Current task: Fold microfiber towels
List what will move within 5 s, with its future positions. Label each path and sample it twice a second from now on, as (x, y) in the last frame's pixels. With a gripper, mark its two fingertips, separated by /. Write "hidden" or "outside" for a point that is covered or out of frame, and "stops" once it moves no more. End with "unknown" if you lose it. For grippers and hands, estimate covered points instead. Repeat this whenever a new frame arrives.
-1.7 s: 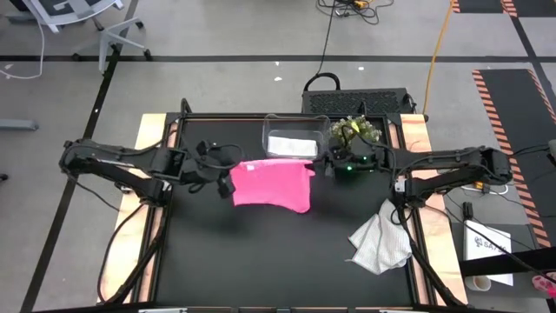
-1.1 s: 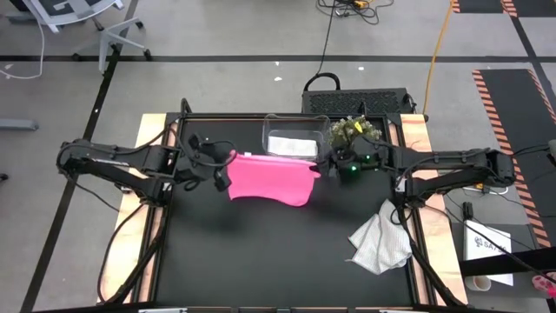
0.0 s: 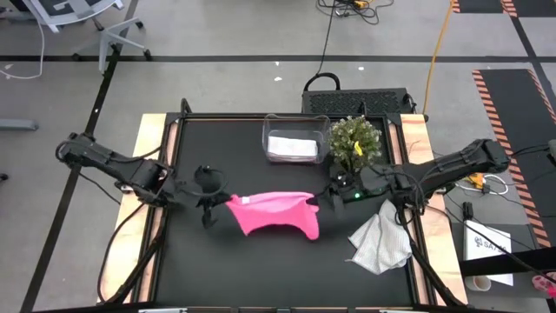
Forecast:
pink microfiber towel: (275, 211) (272, 243) (268, 258) (263, 248) (263, 262) (263, 276) (265, 265) (269, 238) (272, 228) (271, 224) (271, 223)
left gripper: (228, 199)/(230, 201) (226, 227)/(227, 229) (225, 238)/(226, 240) (223, 226)/(225, 228) (220, 237)/(221, 239) (216, 247)/(217, 249) (223, 237)/(225, 239) (241, 204)/(242, 206) (247, 189)/(249, 191) (246, 184)/(252, 189) (241, 194)/(250, 201)
right gripper: (309, 202)/(310, 200) (301, 244)/(302, 242) (297, 262)/(298, 260) (299, 243)/(300, 241) (303, 251)/(303, 249) (306, 259)/(307, 258) (308, 246)/(308, 244) (309, 215)/(310, 213) (310, 201)/(311, 199) (308, 197)/(312, 192) (306, 202)/(313, 195)

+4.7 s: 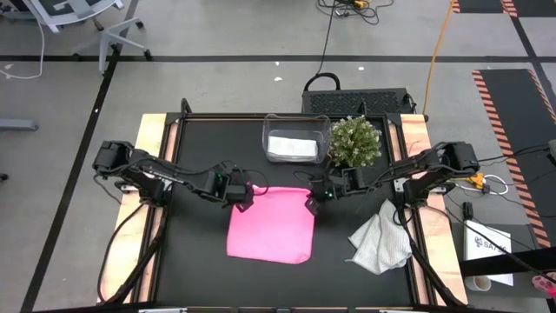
left gripper: (245, 183)/(253, 189) (239, 202)/(248, 209) (233, 221)/(243, 230) (228, 222)/(242, 235) (228, 219)/(245, 238) (230, 221)/(243, 241) (230, 226)/(240, 245) stops
right gripper: (307, 197)/(313, 190) (306, 206)/(313, 199) (305, 216)/(313, 207) (291, 226)/(309, 209) (286, 230)/(305, 215) (286, 228)/(306, 213) (287, 233)/(305, 220) (289, 236)/(304, 223) stops

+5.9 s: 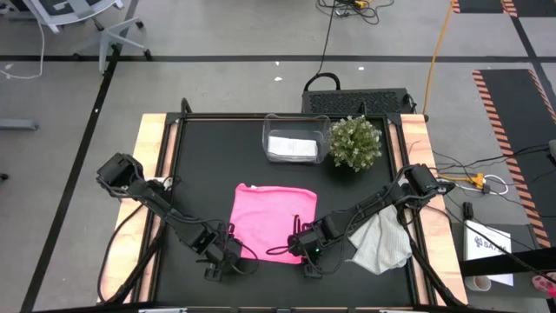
pink microfiber towel: (272, 223) (272, 223) (272, 223) (272, 223) (272, 223) (271, 223) (271, 219) (270, 212) (271, 208) stops
left gripper: (232, 227)/(241, 246) (232, 225)/(241, 245) (233, 223)/(241, 243) (233, 227)/(238, 239) (235, 223)/(239, 231) (238, 218)/(241, 223) (240, 207)/(243, 209) (242, 194)/(245, 196) (242, 189)/(245, 191) stops
right gripper: (295, 238)/(308, 225) (295, 240)/(309, 227) (295, 240)/(308, 228) (298, 237)/(304, 229) (299, 229)/(303, 224) (299, 222)/(303, 219) (300, 208)/(302, 206) (301, 193)/(303, 192) (305, 188)/(307, 186) (307, 188)/(310, 187) (306, 188)/(312, 185)

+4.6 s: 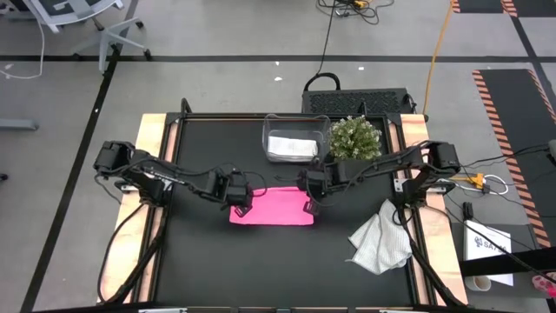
left gripper: (242, 187)/(245, 189) (241, 185)/(248, 189) (237, 182)/(248, 186) (240, 189)/(255, 195) (240, 194)/(259, 201) (240, 196)/(259, 204) (238, 198)/(252, 203) (234, 198)/(246, 202) (235, 200)/(245, 204) (235, 202)/(244, 206) (232, 204)/(242, 208)
right gripper: (308, 189)/(310, 187) (306, 188)/(313, 184) (303, 183)/(314, 178) (293, 193)/(306, 186) (286, 201)/(301, 192) (282, 203)/(300, 191) (282, 201)/(298, 191) stops

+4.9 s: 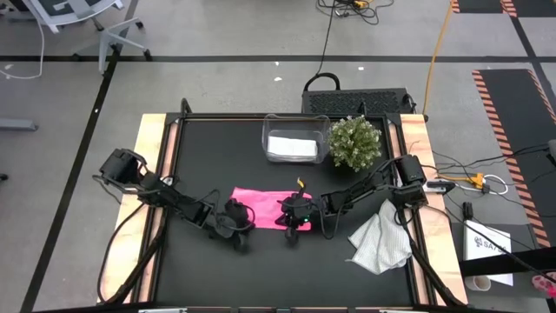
left gripper: (232, 202)/(242, 205) (235, 215)/(243, 217) (225, 202)/(236, 208) (225, 202)/(237, 208) (226, 202)/(237, 208) (226, 202)/(237, 208) (227, 202)/(238, 208) (228, 202)/(238, 208) (227, 198)/(239, 206) (228, 192)/(241, 204) (229, 190)/(243, 203)
right gripper: (286, 202)/(297, 195) (286, 202)/(297, 195) (288, 200)/(299, 192) (294, 200)/(305, 193) (300, 201)/(310, 193) (300, 203)/(312, 194) (308, 201)/(319, 192) (316, 199)/(326, 190) stops

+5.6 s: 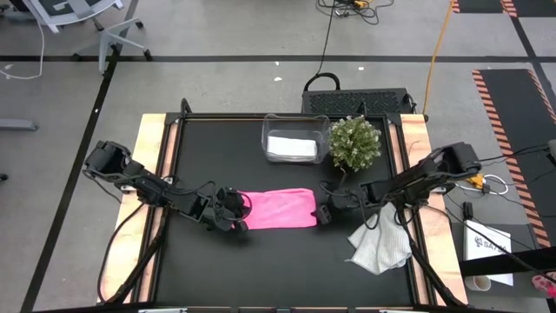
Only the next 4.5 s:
right gripper: (315, 203)/(325, 192) (313, 202)/(319, 192) (312, 199)/(315, 194) (311, 197)/(313, 195) (322, 197)/(324, 194) (322, 197)/(324, 194) (319, 195)/(321, 193) (316, 194)/(317, 191) (311, 193)/(313, 190) (305, 192)/(307, 190)

